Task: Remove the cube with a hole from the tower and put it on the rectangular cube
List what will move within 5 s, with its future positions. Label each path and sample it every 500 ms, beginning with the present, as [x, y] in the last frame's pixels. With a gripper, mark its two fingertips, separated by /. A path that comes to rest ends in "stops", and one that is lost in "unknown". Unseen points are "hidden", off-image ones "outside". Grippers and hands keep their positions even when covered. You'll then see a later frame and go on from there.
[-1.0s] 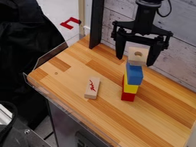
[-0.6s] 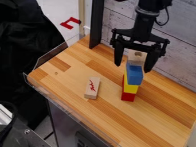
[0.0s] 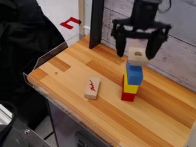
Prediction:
black robot gripper: [120, 56]/[149, 59] [130, 53]/[161, 56] [133, 62]/[162, 67] [132, 64]/[161, 68] [131, 61]/[160, 66] [130, 55]/[159, 60] [128, 55]/[156, 59] [127, 58]/[155, 62] [126, 60]/[153, 64] [123, 63]/[150, 66] [124, 64]/[149, 67]

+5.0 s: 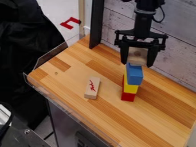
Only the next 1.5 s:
wooden block with a hole: [138, 56] [132, 47] [113, 54] [93, 61]
black robot gripper: [124, 64]/[149, 67] [119, 57]/[145, 58] [100, 64]/[126, 64] [82, 72]/[107, 69]

